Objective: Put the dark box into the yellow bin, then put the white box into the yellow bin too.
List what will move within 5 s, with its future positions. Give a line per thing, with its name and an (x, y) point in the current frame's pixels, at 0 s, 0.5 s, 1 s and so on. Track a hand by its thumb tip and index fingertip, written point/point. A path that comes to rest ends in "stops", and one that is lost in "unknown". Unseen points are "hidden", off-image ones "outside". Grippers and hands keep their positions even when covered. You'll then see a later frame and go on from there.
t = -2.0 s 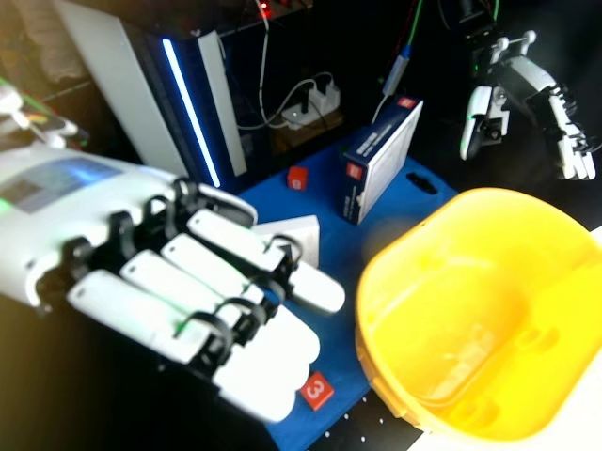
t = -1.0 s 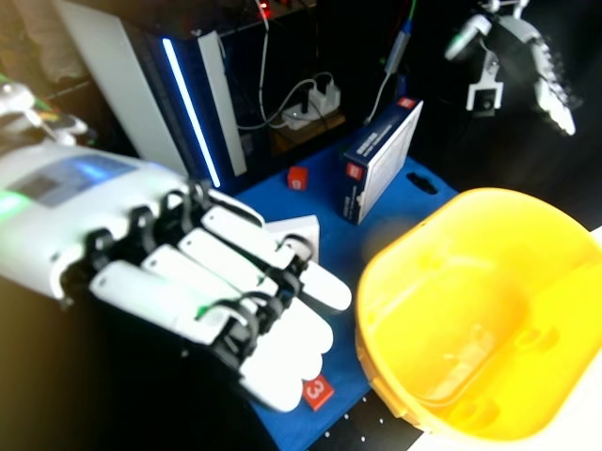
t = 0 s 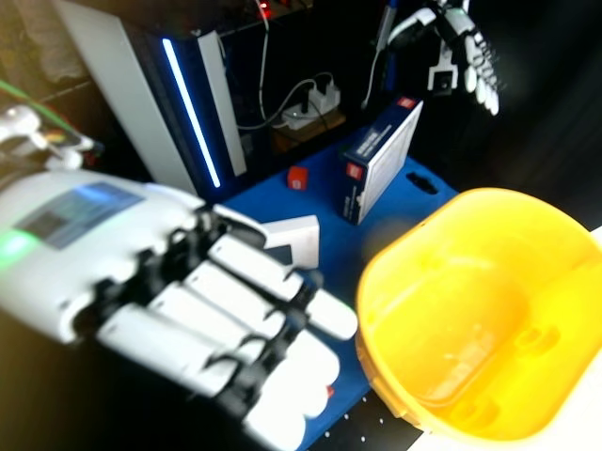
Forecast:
dark blue calculator box: (381, 161) (381, 161) (379, 159) (376, 158) (373, 156) (379, 155) (402, 141) (426, 128) (466, 113) (507, 118) (517, 156)
left robot hand: (266, 238)/(354, 331) (269, 239)/(357, 330) (270, 239)/(359, 330) (271, 238)/(360, 329) (272, 238)/(361, 329) (274, 237)/(361, 329) (278, 236)/(371, 326) (282, 236)/(372, 325) (289, 237)/(379, 324) (307, 230)/(399, 308) (317, 227)/(407, 297)
right robot hand: (388, 43)/(470, 90) (379, 56)/(461, 101) (379, 73)/(442, 115) (381, 91)/(421, 129) (384, 109)/(400, 143) (388, 109)/(405, 142) (410, 89)/(429, 128) (435, 60)/(463, 98) (466, 39)/(506, 80) (499, 36)/(553, 82) (514, 66)/(569, 125)

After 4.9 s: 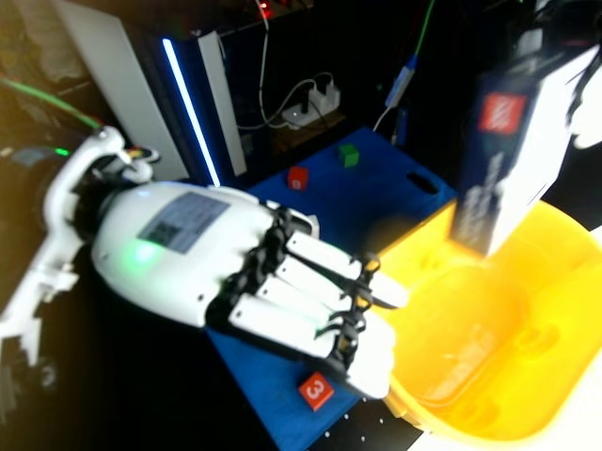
dark blue calculator box: (523, 150) (495, 180) (501, 188) (475, 321) (433, 303) (424, 299) stops
left robot hand: (315, 228)/(405, 301) (323, 224)/(415, 284) (328, 213)/(422, 271) (320, 213)/(411, 273) (296, 201)/(380, 266) (280, 195)/(364, 263) (267, 188)/(342, 248) (261, 196)/(331, 245) (257, 208)/(322, 246) (253, 219)/(313, 248) (249, 223)/(300, 252)
right robot hand: (517, 58)/(574, 117) (501, 96)/(549, 155) (504, 101)/(591, 150) (496, 145)/(600, 160) (485, 153)/(599, 179) (483, 166)/(594, 201) (476, 170)/(583, 211) (474, 173)/(578, 213) (475, 175)/(575, 214) stops

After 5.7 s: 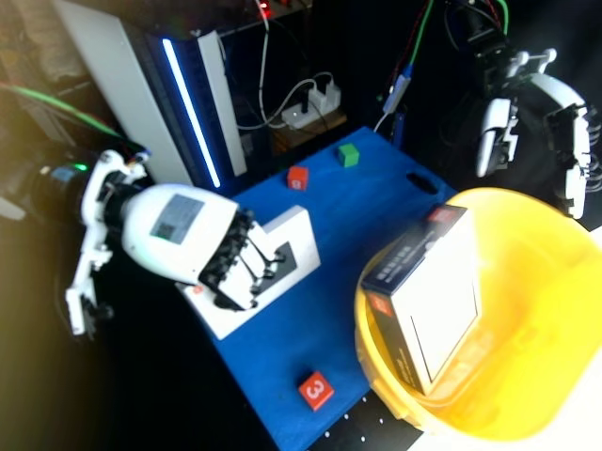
dark blue calculator box: (424, 299) (459, 316) stops
white box: (251, 272) (268, 267) (282, 259) (295, 250) (316, 233) (350, 210) (392, 203) (444, 206) (475, 222) (474, 267) (519, 337)
yellow plastic bin: (487, 315) (523, 325) stops
left robot hand: (243, 228)/(283, 257) (261, 209)/(303, 246) (270, 192)/(319, 230) (277, 175)/(333, 214) (274, 171)/(357, 192) (265, 174)/(403, 145) (288, 158)/(464, 111) (343, 138)/(524, 136) (377, 149)/(562, 171) (393, 202)/(550, 257) (432, 214)/(585, 220)
right robot hand: (481, 176)/(570, 212) (489, 167)/(536, 203) (496, 136)/(554, 168) (502, 98)/(584, 128) (503, 78)/(600, 109) (496, 80)/(600, 117) (495, 79)/(600, 117) outside outside outside outside

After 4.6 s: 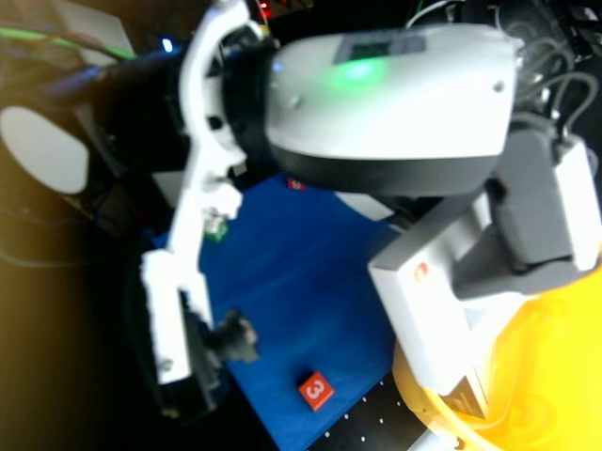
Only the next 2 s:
white box: (473, 277) (531, 356) (511, 374) (502, 374) (502, 374)
left robot hand: (395, 214)/(546, 277) (442, 214)/(594, 199) (425, 213)/(600, 156) (373, 199)/(567, 90) (339, 190)/(541, 45)

